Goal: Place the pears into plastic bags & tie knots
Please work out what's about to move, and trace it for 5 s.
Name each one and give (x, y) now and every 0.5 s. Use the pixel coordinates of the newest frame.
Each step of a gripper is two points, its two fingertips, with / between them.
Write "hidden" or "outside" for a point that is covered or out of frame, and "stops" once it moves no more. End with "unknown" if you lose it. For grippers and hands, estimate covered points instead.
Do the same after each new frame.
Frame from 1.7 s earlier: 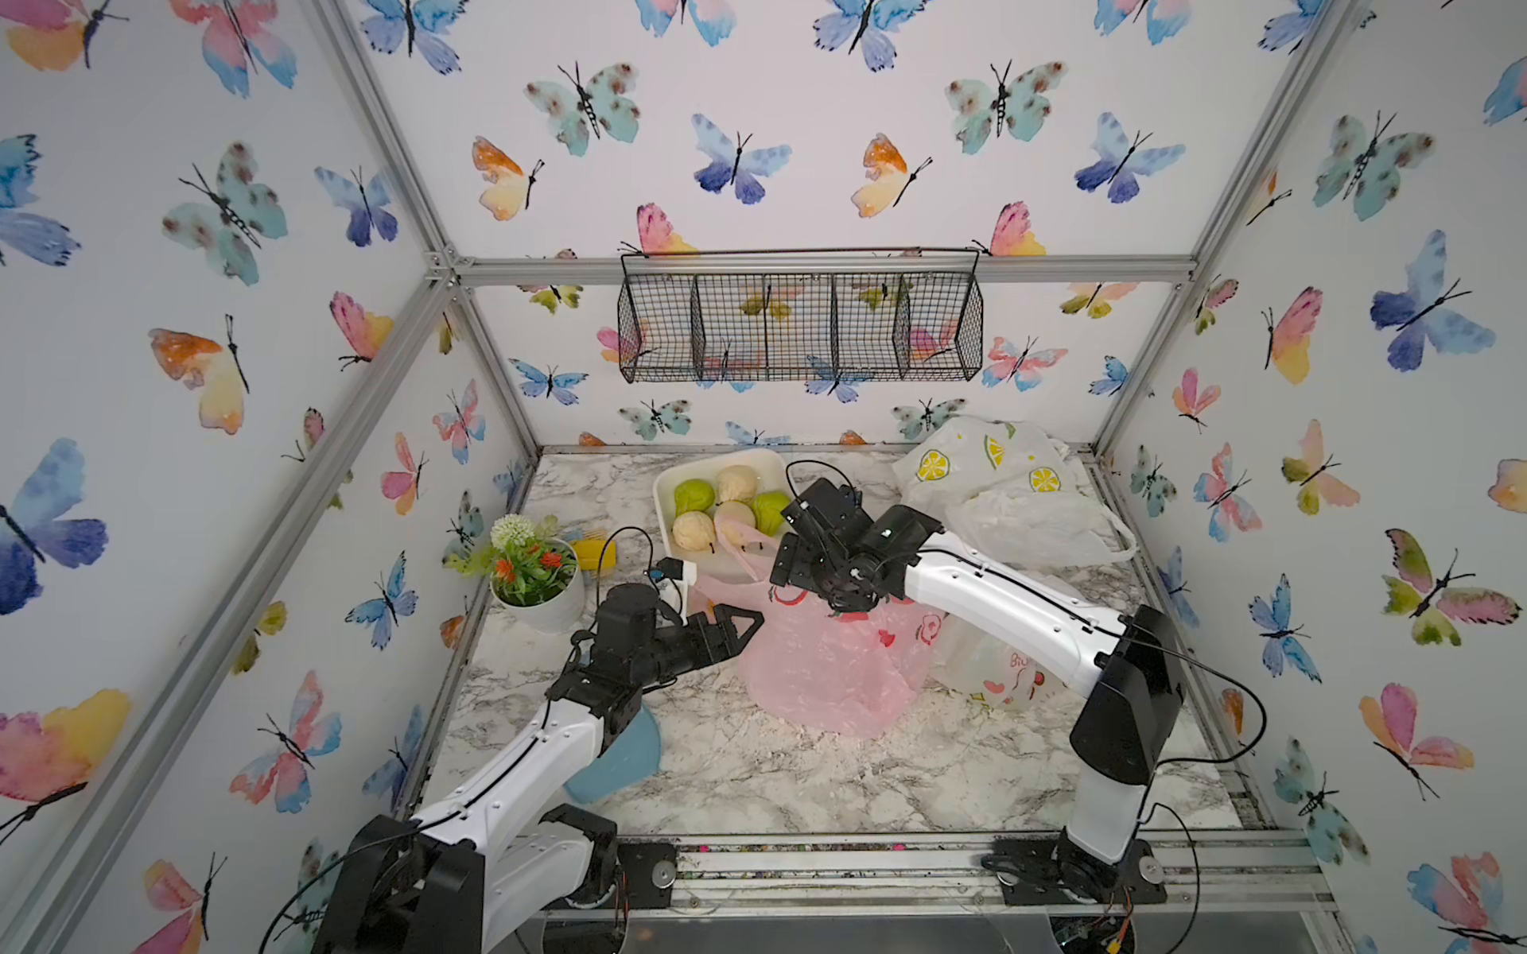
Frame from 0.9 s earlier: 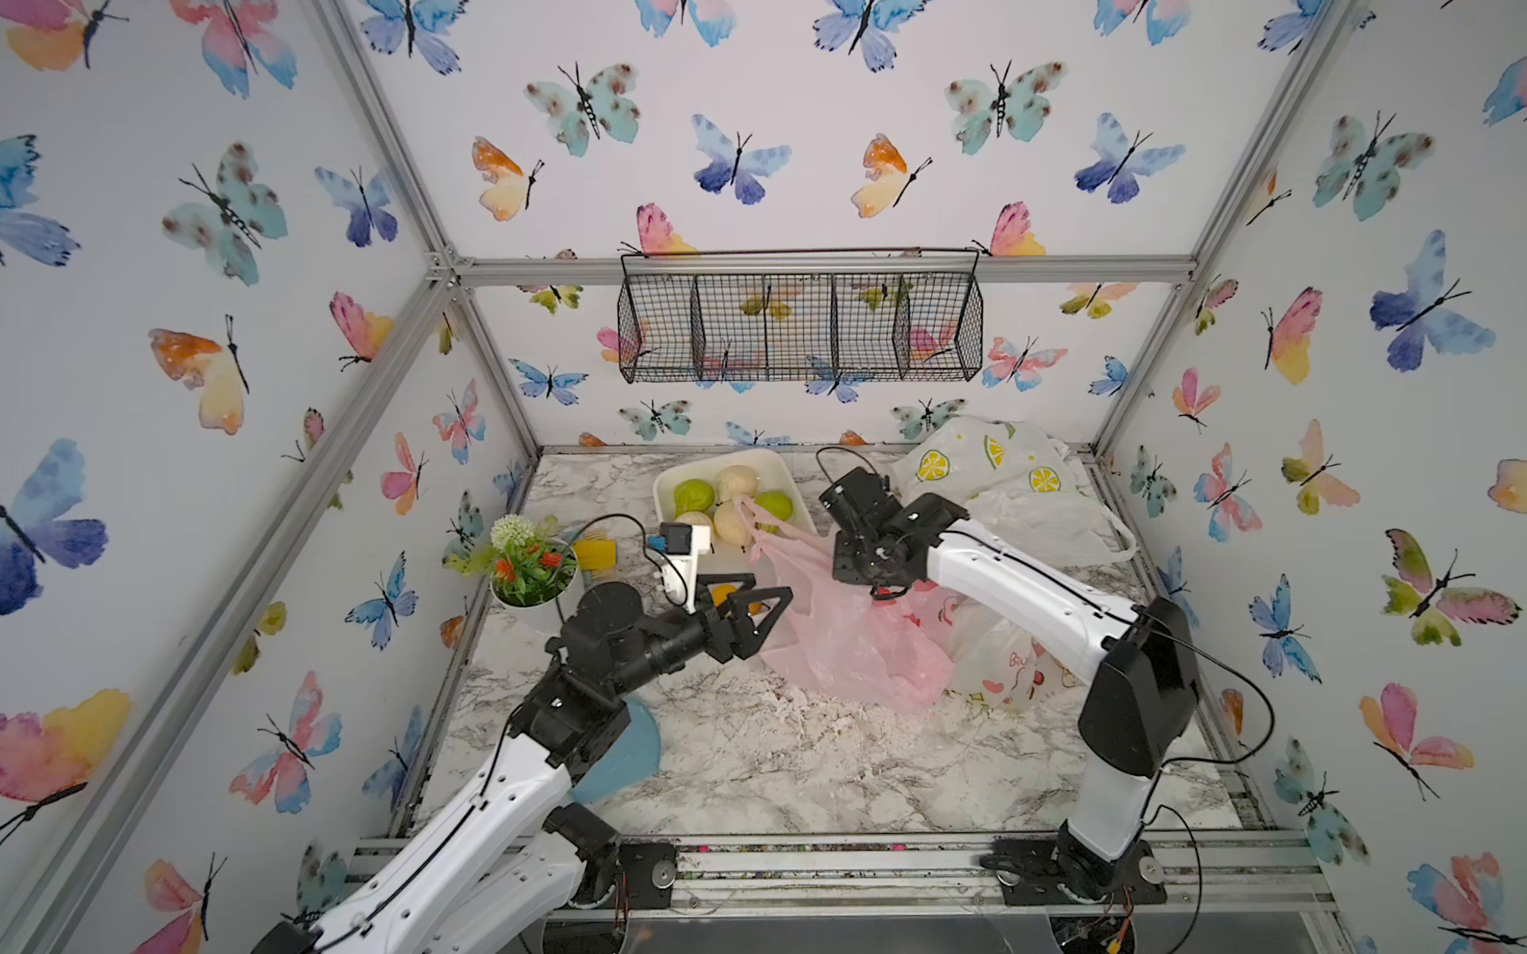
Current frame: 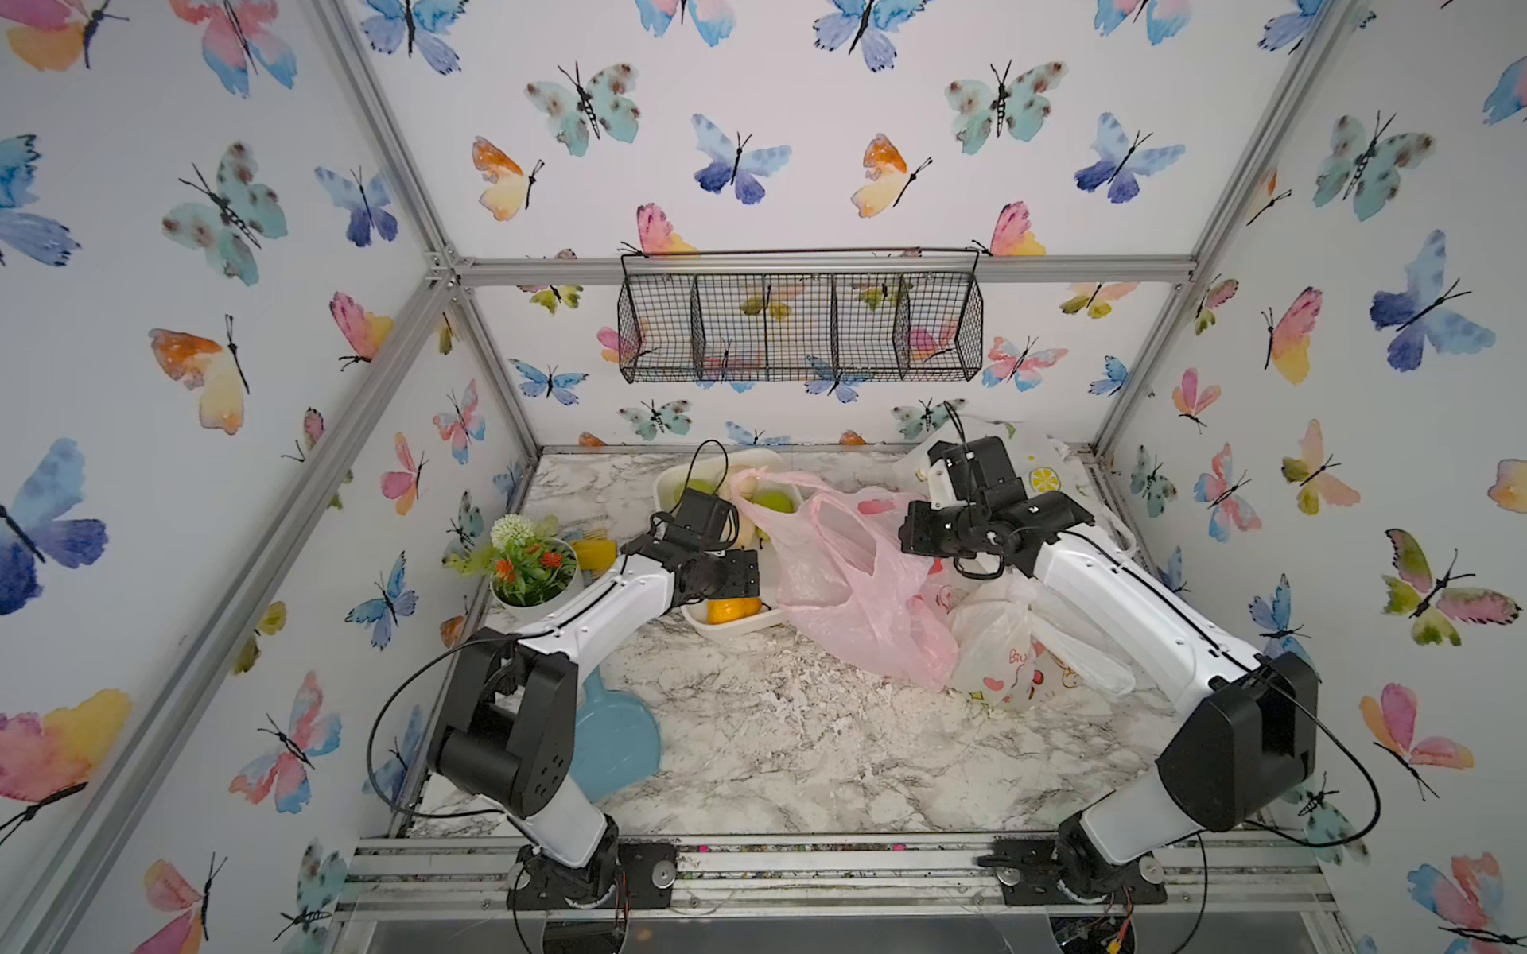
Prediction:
orange pear: (733, 603) (738, 576) (743, 537) (770, 531) (780, 541) (784, 556) (837, 572) hidden hidden hidden hidden
left gripper: (754, 580)/(740, 606) (751, 558)/(745, 585) (749, 527)/(748, 553) (773, 521)/(771, 547) (782, 531)/(778, 557) (786, 546)/(781, 571) (843, 564)/(837, 590) (834, 547)/(832, 566) (753, 519)/(752, 542) (724, 512)/(717, 538) (726, 511)/(715, 535)

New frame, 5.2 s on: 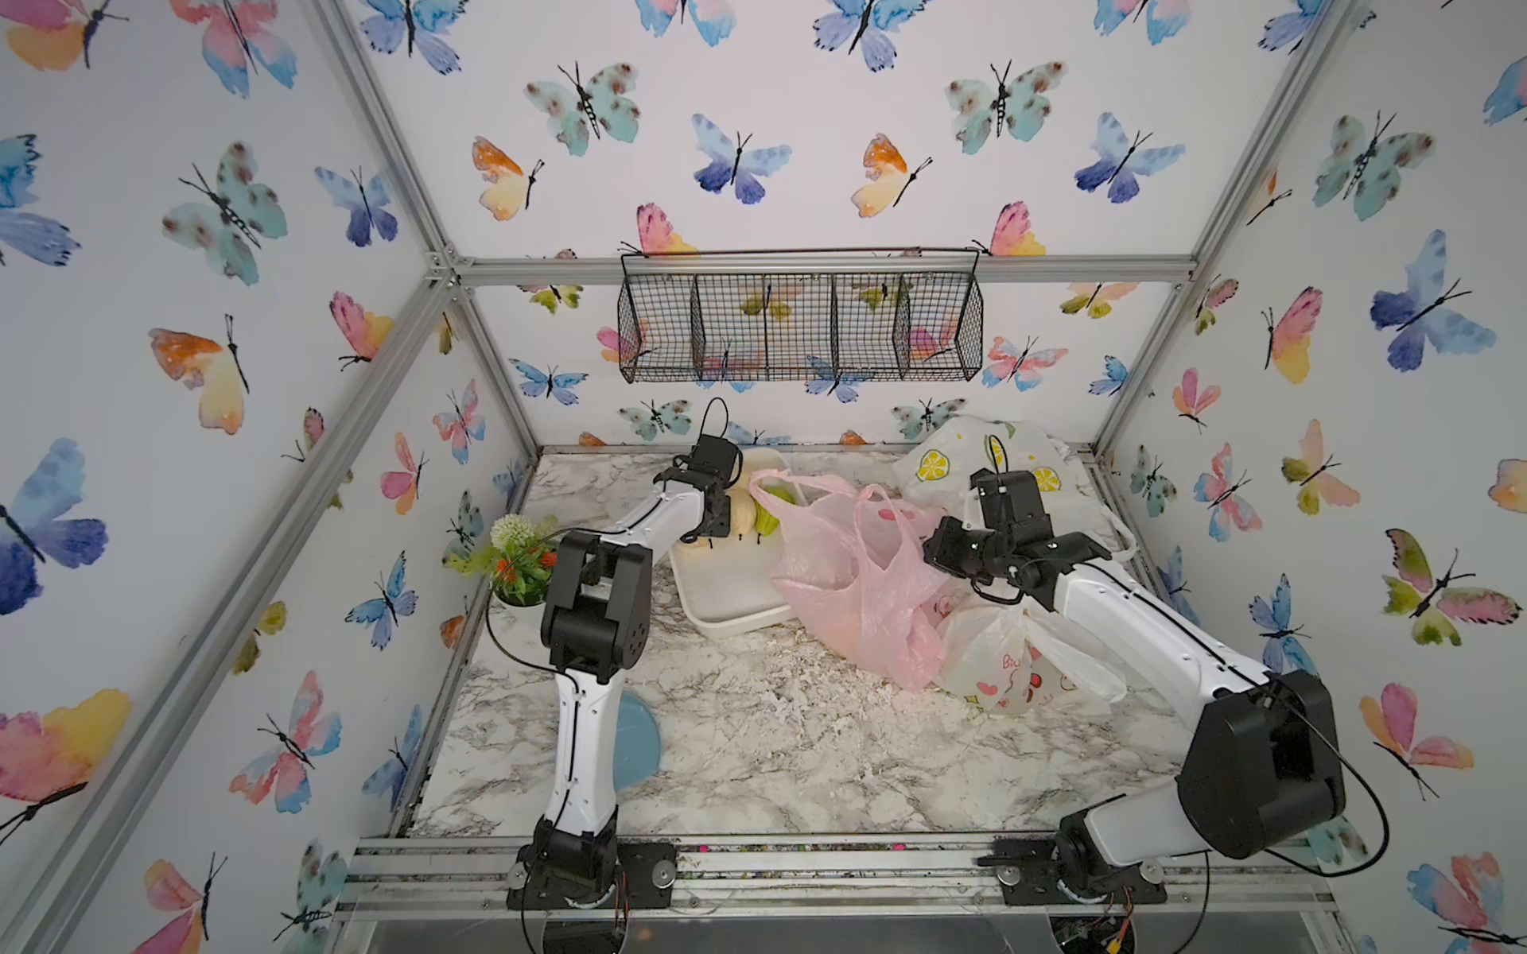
beige pear: hidden hidden (785, 510) hidden (847, 582) (847, 582) (847, 582) (847, 582) hidden hidden hidden
beige pear: (740, 515) (740, 515) hidden (740, 515) (740, 515) (739, 516) (740, 515) (771, 507) (848, 555) (852, 578) (852, 580)
left gripper: (725, 510)/(713, 534) (740, 491)/(737, 518) (826, 523)/(821, 548) (825, 528)/(821, 553) (746, 489)/(742, 513) (759, 503)/(749, 528) (753, 512)/(744, 537) (789, 520)/(779, 540) (848, 549)/(839, 571) (780, 504)/(777, 516) (783, 509)/(779, 518)

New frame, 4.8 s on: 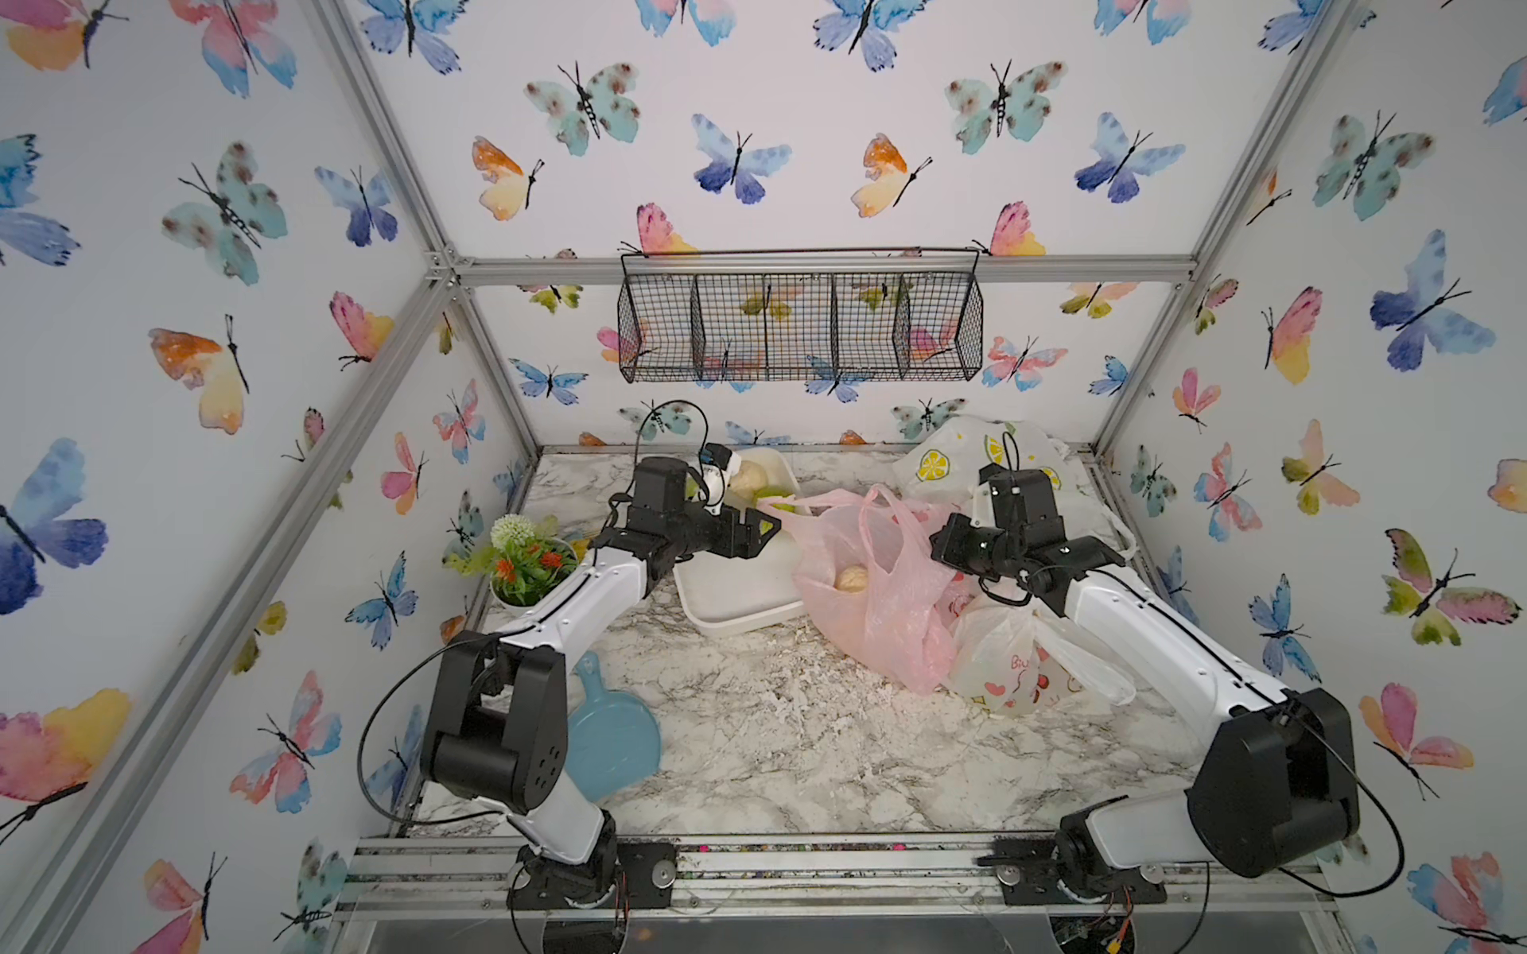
pink plastic bag: (880, 587) (876, 587) (871, 587) (872, 587) (870, 587) (856, 587) (841, 587) (825, 587) (858, 553) (869, 533) (868, 528)
orange pear: hidden hidden hidden hidden hidden hidden hidden (829, 681) (845, 631) (852, 611) (852, 611)
beige pear: (747, 479) hidden hidden hidden hidden hidden hidden hidden (756, 520) stops
green pear: (773, 508) (773, 510) (773, 513) (773, 514) (770, 519) (755, 540) (739, 560) stops
white tray: (733, 539) (733, 539) (733, 539) (733, 539) (729, 541) (714, 552) (699, 563) stops
left gripper: (780, 520)/(775, 529) (787, 494)/(785, 502) (794, 467)/(794, 475) (794, 471)/(794, 479) (794, 472)/(794, 479) (792, 457)/(792, 465) (791, 443)/(791, 452) (802, 445)/(802, 454) (809, 429)/(807, 438) stops
right gripper: (931, 539)/(933, 549) (892, 520)/(895, 529) (854, 501)/(856, 510) (824, 549)/(830, 557) (807, 577)/(816, 584) (846, 529)/(852, 537) (885, 482)/(888, 489) (915, 443)/(918, 452) (904, 431)/(906, 441) (848, 467)/(852, 478) (804, 472)/(805, 487)

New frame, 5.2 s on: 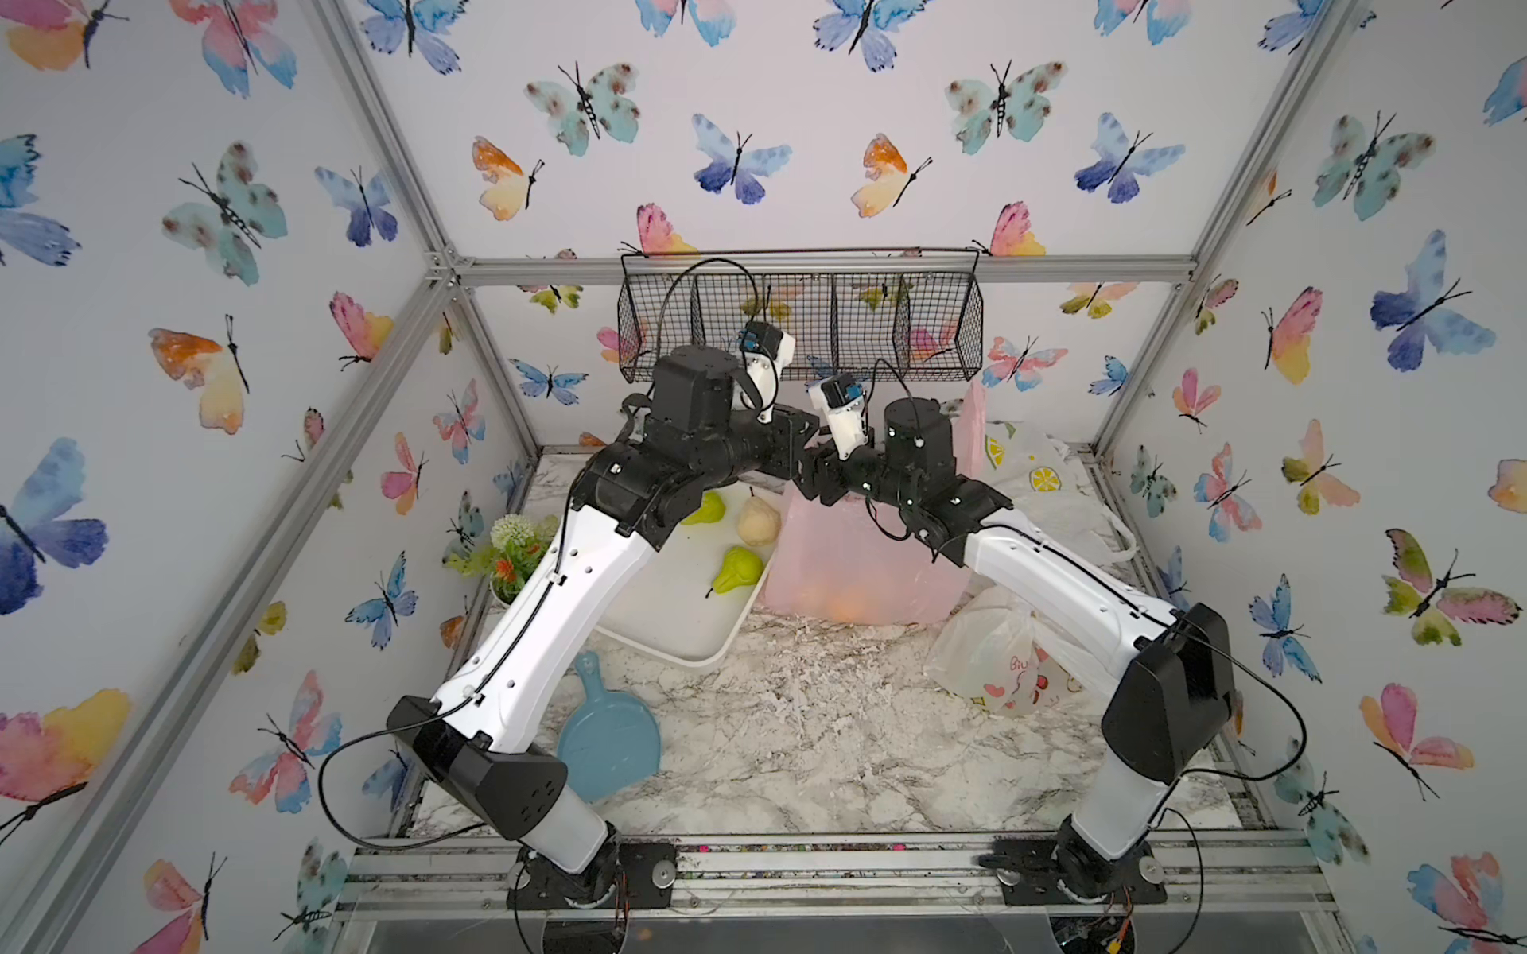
left gripper: (816, 420)/(814, 429) (776, 453)/(774, 467) (810, 497)/(808, 507) (834, 493)/(834, 503) (831, 487)/(837, 498) (832, 476)/(841, 487) (835, 476)/(835, 485) (818, 475)/(818, 482) (806, 475)/(806, 482) (806, 482)/(806, 489) (808, 466)/(808, 473)
right gripper: (797, 458)/(797, 475) (786, 437)/(788, 447) (789, 434)/(789, 443) (787, 428)/(788, 437) (786, 420)/(789, 429) (786, 424)/(788, 434) (822, 430)/(824, 439) (909, 456)/(909, 463) (900, 463)/(900, 470) (888, 458)/(888, 465) (903, 461)/(903, 468)

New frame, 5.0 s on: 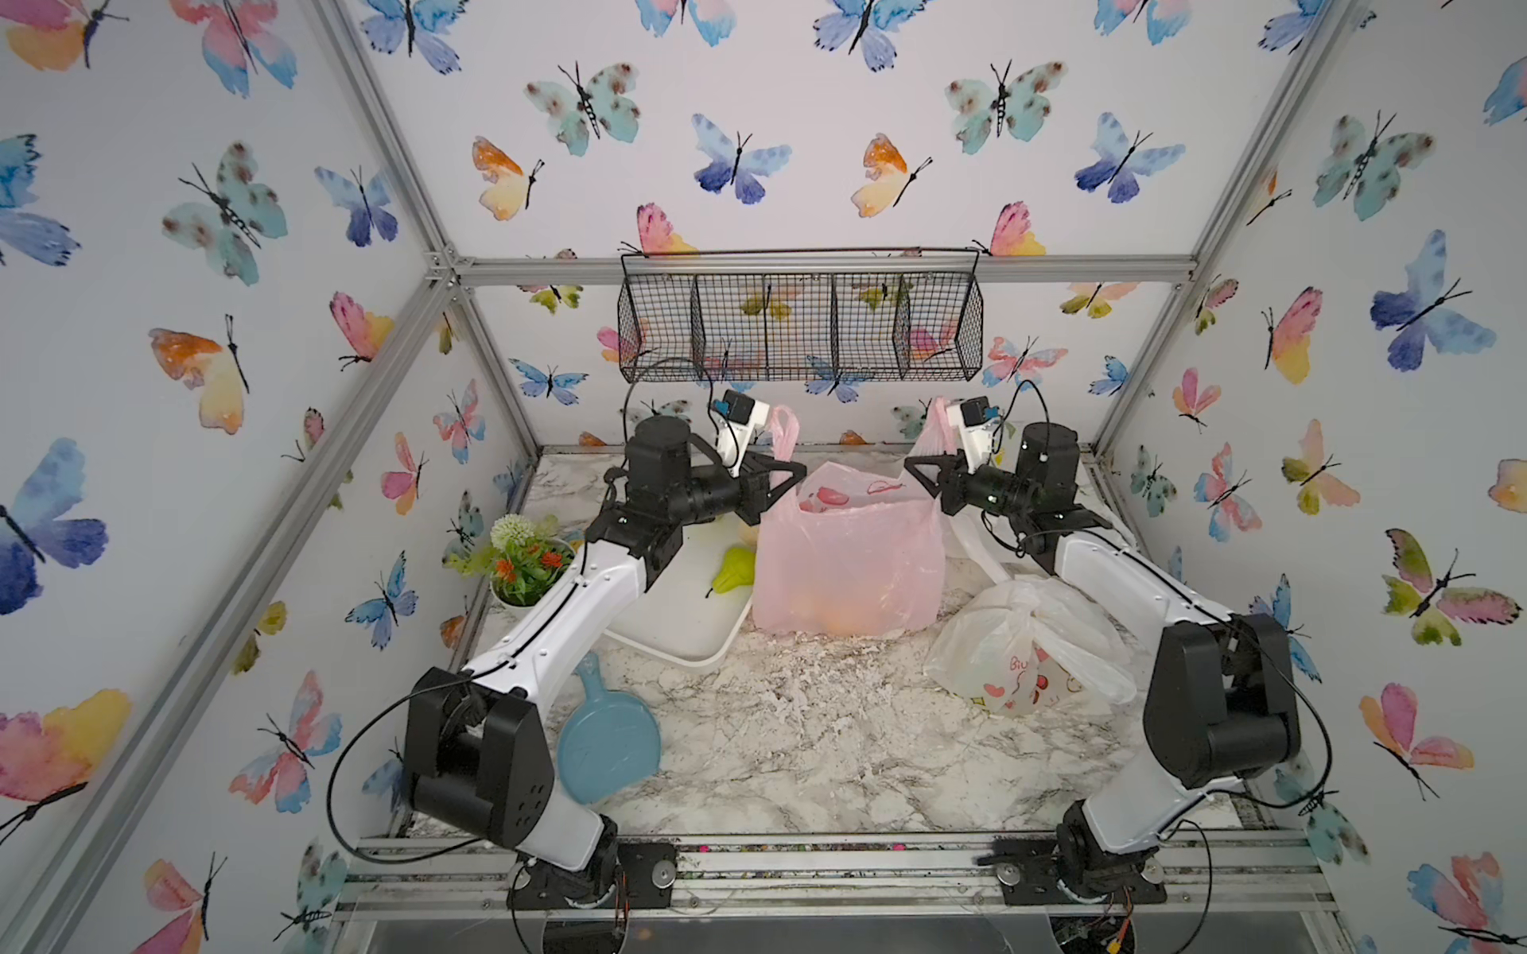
pink plastic bag: (849, 537) (854, 572) (850, 587) (845, 602) stops
orange pear: (840, 618) hidden hidden (830, 677) stops
left gripper: (806, 465)/(806, 472) (828, 482)/(828, 489) (836, 509)/(835, 517) (844, 537)/(842, 544) (840, 530)/(838, 537) (835, 520)/(834, 527) (830, 510)/(830, 518) (830, 513)/(830, 520) (833, 525)/(833, 532) (836, 520)/(836, 527) (841, 514)/(841, 522)
right gripper: (904, 458)/(904, 465) (883, 506)/(883, 513) (864, 528)/(863, 535) (846, 549)/(844, 557) (842, 549)/(841, 556) (838, 546)/(839, 553) (835, 544)/(837, 551) (854, 534)/(854, 541) (845, 529)/(845, 537) stops

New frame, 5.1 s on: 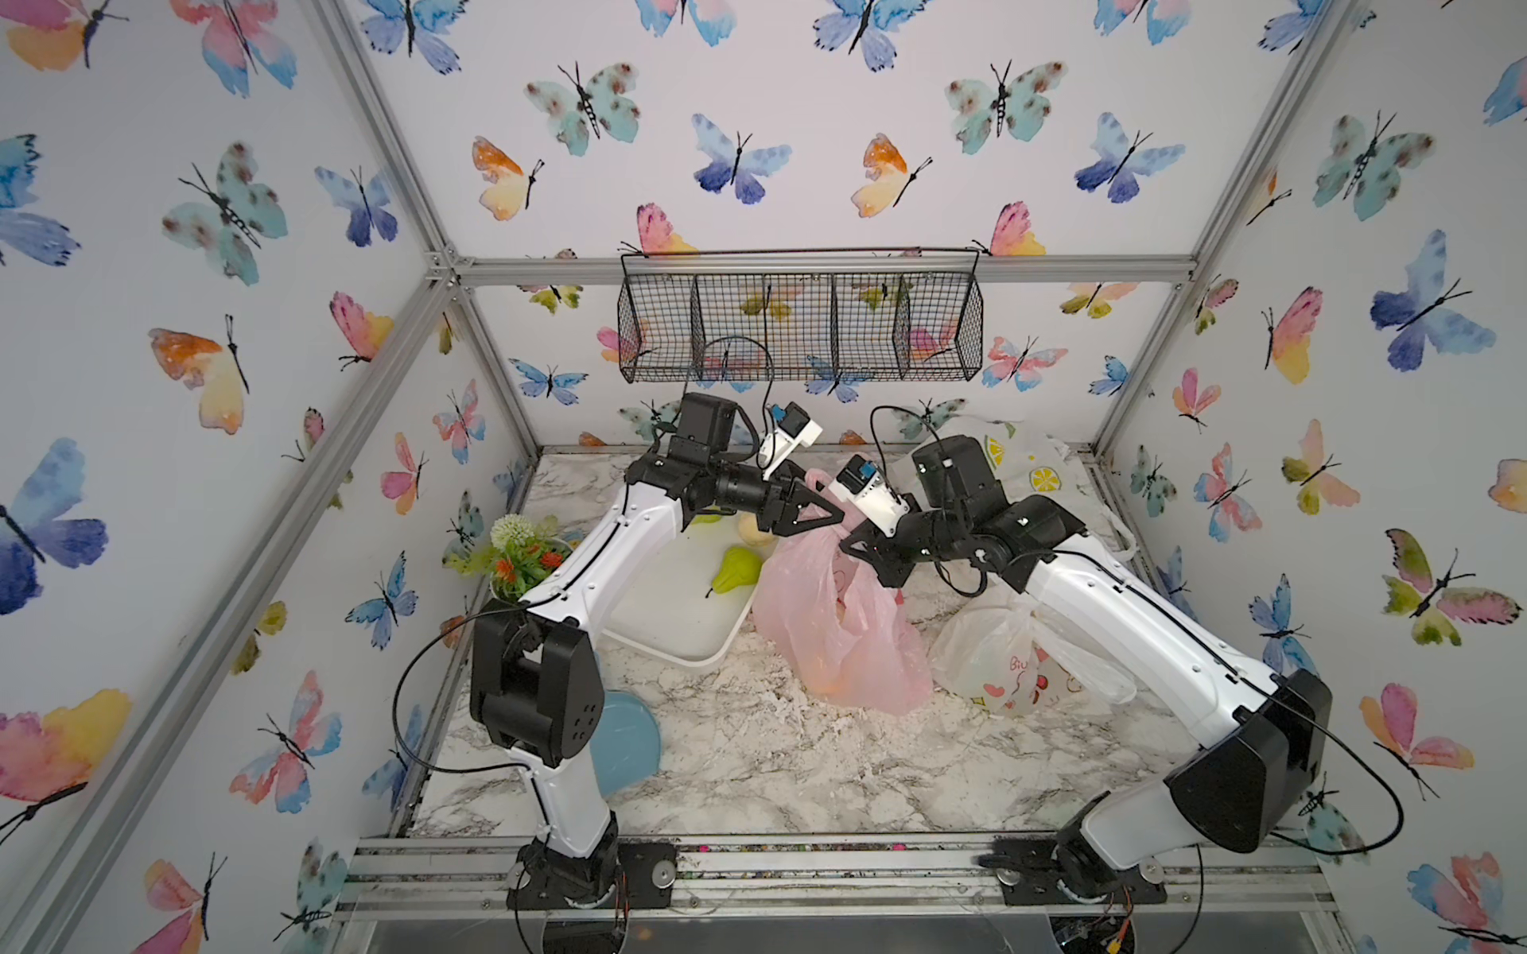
left gripper: (842, 513)/(842, 520) (849, 514)/(849, 521) (840, 518)/(838, 527) (840, 522)/(840, 529) (842, 533)/(842, 540) (838, 530)/(838, 538) (828, 522)/(828, 529) (825, 529)/(825, 536) stops
right gripper: (840, 541)/(840, 549) (845, 535)/(845, 542) (866, 496)/(866, 506) (835, 484)/(836, 493) (839, 470)/(841, 478) (846, 491)/(846, 500) (840, 546)/(840, 553) (829, 560)/(829, 568) (832, 561)/(833, 569) (831, 567)/(833, 574) (833, 575)/(833, 582)

